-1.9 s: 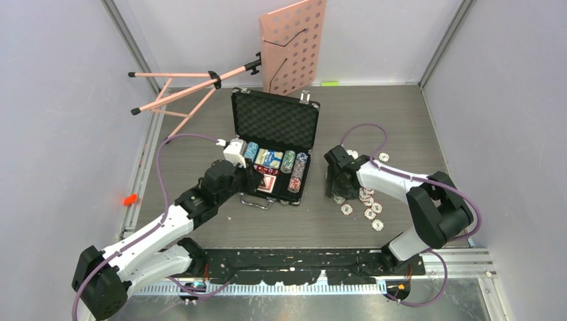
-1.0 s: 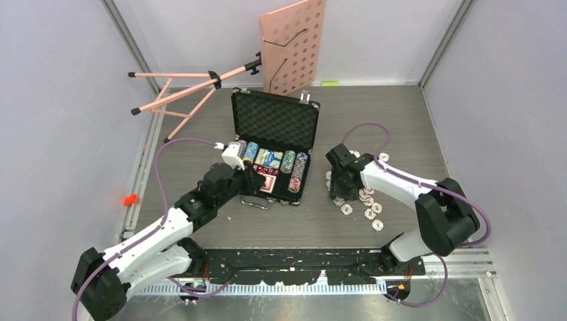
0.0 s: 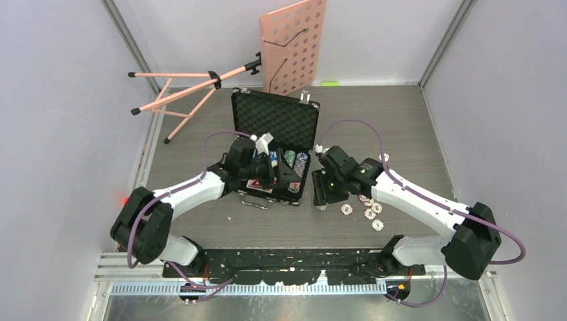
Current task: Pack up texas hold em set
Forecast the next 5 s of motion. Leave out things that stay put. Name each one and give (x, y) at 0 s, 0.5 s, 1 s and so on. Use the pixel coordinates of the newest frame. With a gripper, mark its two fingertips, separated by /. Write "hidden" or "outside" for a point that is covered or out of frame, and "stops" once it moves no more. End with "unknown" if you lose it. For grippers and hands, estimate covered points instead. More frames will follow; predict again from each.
white poker chip: (322, 206) (313, 200) (306, 197) (303, 197) (302, 199) (289, 189) hidden hidden hidden hidden hidden
left gripper: (300, 177)/(287, 187) (304, 182)/(293, 191) (302, 184)/(294, 192) (300, 185)/(294, 193) (301, 192)/(296, 198) (291, 183)/(285, 187) (289, 178)/(282, 183) (296, 176)/(290, 182) (301, 172)/(295, 178) (304, 168)/(298, 174) (303, 168)/(297, 173)
right gripper: (316, 205)/(325, 204) (308, 200)/(316, 200) (301, 196)/(309, 196) (299, 196)/(307, 196) (298, 192)/(310, 193) (311, 196)/(328, 195) (326, 197)/(344, 198) (334, 199)/(352, 201) stops

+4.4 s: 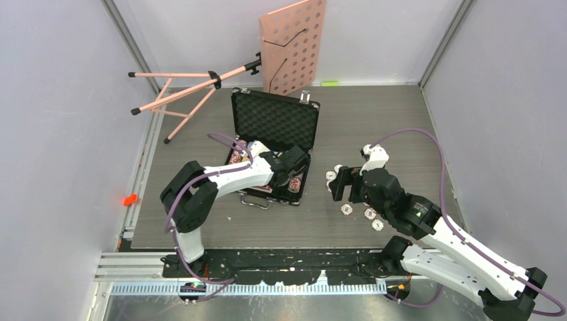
left gripper: (304, 168)/(298, 174) (304, 168)/(297, 173) (303, 168)/(297, 173) (303, 167)/(297, 173) (301, 166)/(295, 172) (289, 171)/(282, 177) (282, 178)/(276, 182) (287, 183)/(281, 185) (285, 179)/(279, 183) (283, 176)/(277, 180) (270, 180)/(265, 186)
right gripper: (336, 200)/(353, 202) (335, 201)/(353, 202) (335, 201)/(352, 203) (334, 201)/(351, 203) (333, 201)/(350, 203) (333, 201)/(349, 203) (334, 201)/(349, 203) (336, 200)/(350, 202) (332, 200)/(346, 202) (329, 200)/(342, 201) (324, 194)/(337, 195)

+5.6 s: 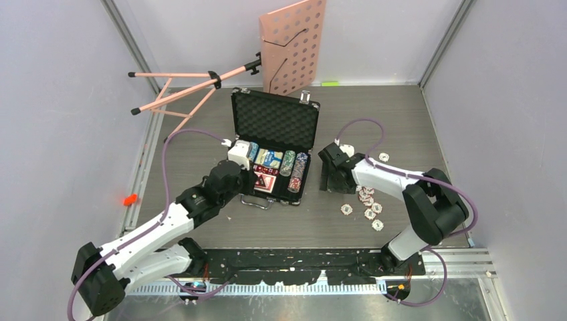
white poker chip: (332, 187) (332, 187) (334, 190) (331, 185) (317, 195) hidden hidden hidden hidden hidden hidden
left gripper: (257, 178)/(252, 192) (255, 176)/(249, 192) (260, 177)/(253, 192) (295, 176)/(283, 187) (310, 174)/(293, 181) (312, 177)/(299, 184) (309, 178)/(300, 184) (309, 179)/(304, 185) (296, 177)/(290, 182) (283, 175)/(278, 179) (288, 175)/(283, 179)
right gripper: (322, 190)/(336, 192) (325, 185)/(338, 187) (329, 187)/(338, 188) (326, 183)/(336, 185) (312, 192)/(323, 196) (307, 187)/(317, 193) (304, 187)/(314, 192) (302, 188)/(313, 193) (312, 191)/(327, 196) (321, 194)/(341, 199) (327, 195)/(345, 199)

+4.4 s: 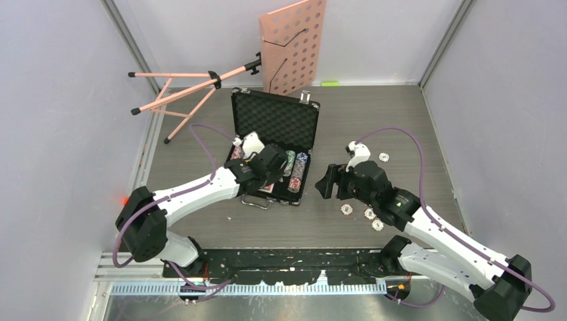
left gripper: (283, 175)/(277, 179) (287, 175)/(282, 179) (292, 175)/(287, 180) (297, 174)/(291, 180) (289, 177)/(283, 183) (282, 176)/(276, 182) (285, 180)/(279, 184) (285, 184)/(279, 187) (286, 188)/(279, 190) (288, 191)/(281, 193) (290, 193)/(283, 196)
right gripper: (321, 194)/(340, 199) (327, 195)/(344, 199) (332, 195)/(348, 199) (337, 195)/(351, 199) stops

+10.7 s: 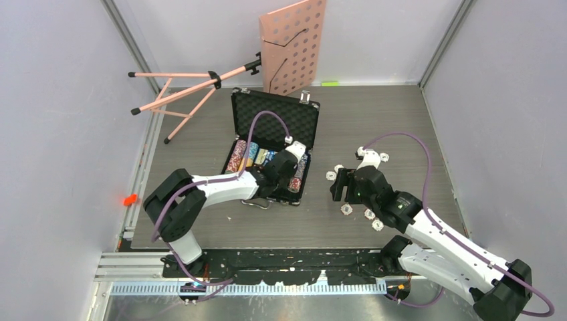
left gripper: (287, 186)/(281, 188) (285, 190)/(275, 190) (273, 196)/(261, 197) (275, 207)/(261, 204) stops
right gripper: (335, 200)/(349, 202) (332, 195)/(346, 197) (339, 175)/(357, 180) (356, 169)/(385, 185) (363, 173)/(387, 191) (363, 177)/(380, 189) (366, 184)/(379, 193) (364, 185)/(378, 195) (361, 184)/(377, 196) (360, 183)/(376, 196) (361, 182)/(374, 192)

